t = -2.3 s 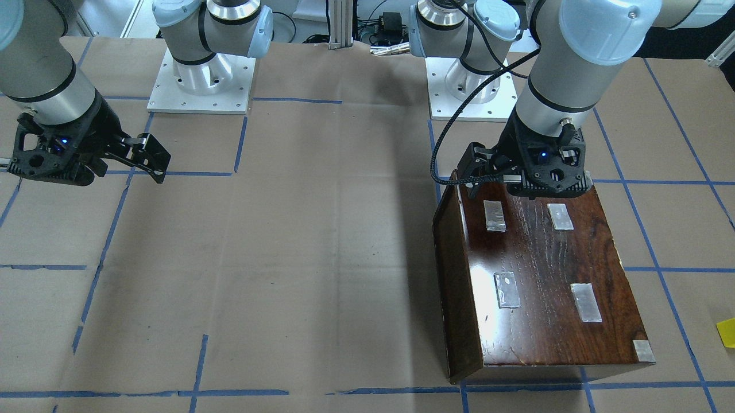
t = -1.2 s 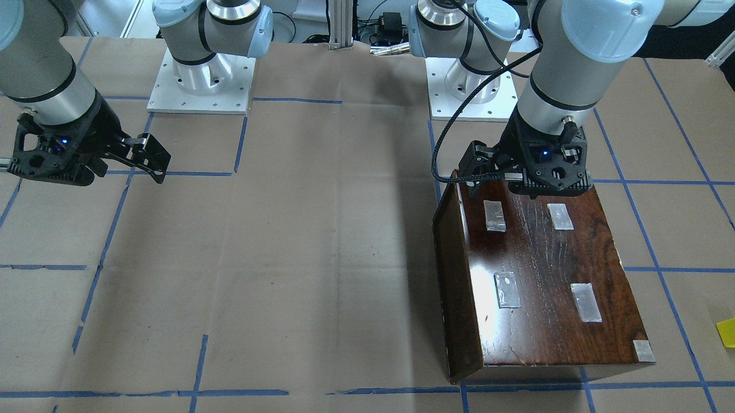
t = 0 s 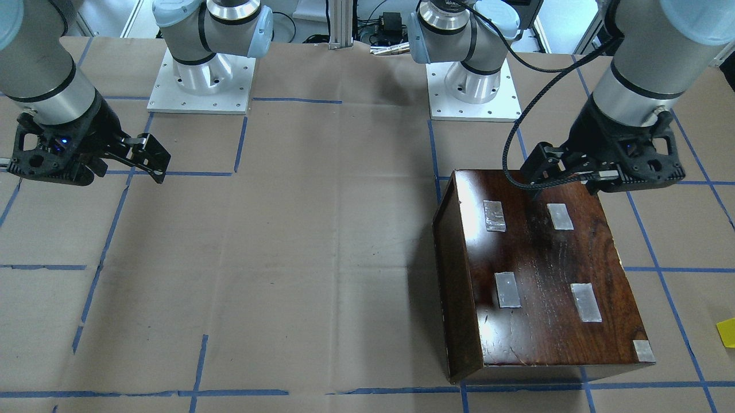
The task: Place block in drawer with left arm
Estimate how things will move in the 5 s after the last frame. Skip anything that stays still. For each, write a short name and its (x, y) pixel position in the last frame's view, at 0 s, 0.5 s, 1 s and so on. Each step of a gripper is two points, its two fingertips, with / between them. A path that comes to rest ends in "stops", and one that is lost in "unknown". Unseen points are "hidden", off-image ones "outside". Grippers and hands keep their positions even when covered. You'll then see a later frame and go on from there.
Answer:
robot's left gripper: (586, 192)/(532, 196) (643, 194)/(590, 198) (671, 205)/(624, 207) (677, 223)/(638, 223) (673, 242)/(636, 241) (663, 258)/(629, 253) (654, 266)/(623, 261) (644, 271)/(615, 266) (637, 274)/(610, 269) stops

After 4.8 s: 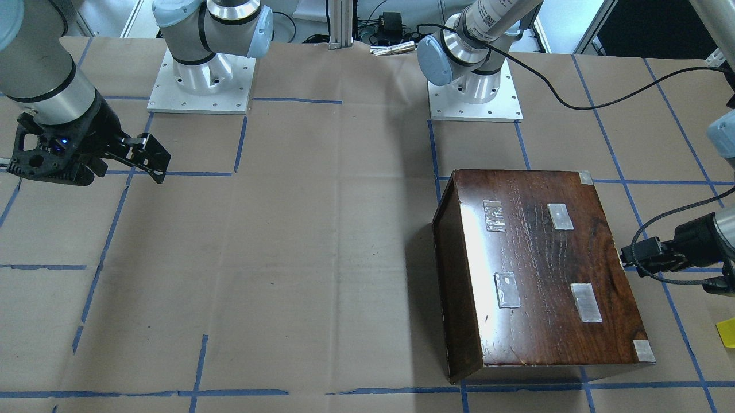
light wooden drawer with dark front: hidden hidden (590, 271) (601, 271) (615, 271) (622, 271) (627, 271) (633, 271) (636, 271) stops
robot's left gripper: (636, 273)/(608, 267) (643, 270)/(613, 266) (655, 269)/(623, 265) (672, 266)/(639, 263) (687, 266)/(651, 263) (695, 262)/(658, 259) (701, 260)/(663, 257) (709, 258)/(671, 256) (718, 256)/(679, 255) (725, 257)/(686, 255) outside/(717, 284)

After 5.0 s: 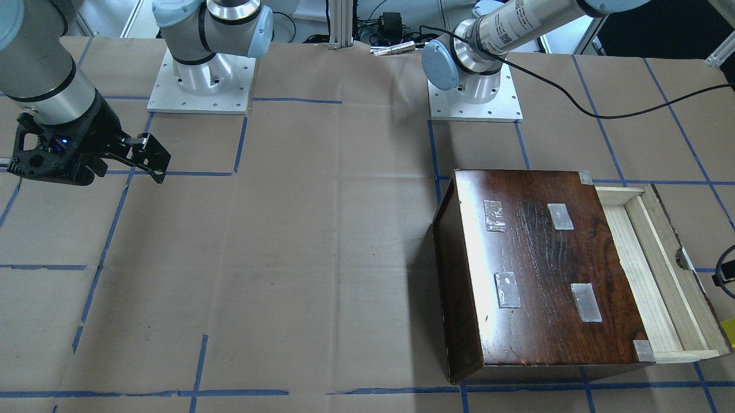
yellow block: (728, 333) (728, 333) (728, 333) (728, 333) (725, 317) (718, 278) (710, 239) (675, 244) (637, 252) stops
robot's left gripper: outside/(716, 281) outside/(722, 316) outside/(727, 329) outside/(724, 332) outside/(728, 336) outside (726, 240)/(700, 236) (657, 250)/(632, 246) (636, 255)/(612, 251) stops

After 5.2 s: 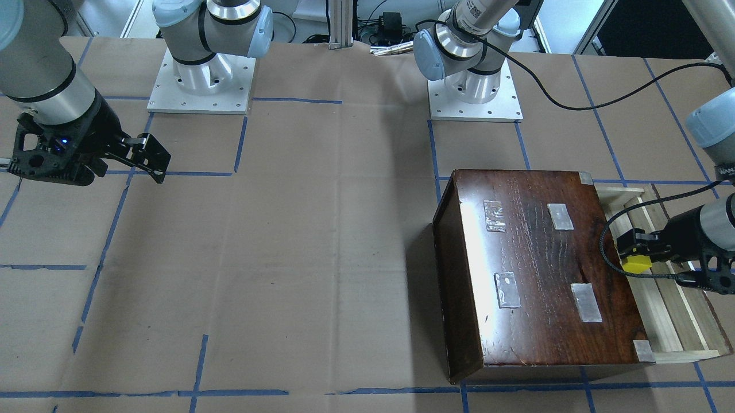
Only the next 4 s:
robot's left gripper: (637, 260)/(613, 255) (648, 260)/(618, 254) (679, 240)/(635, 235) (622, 214)/(570, 216) (538, 190)/(486, 194) (518, 173)/(466, 177) stops

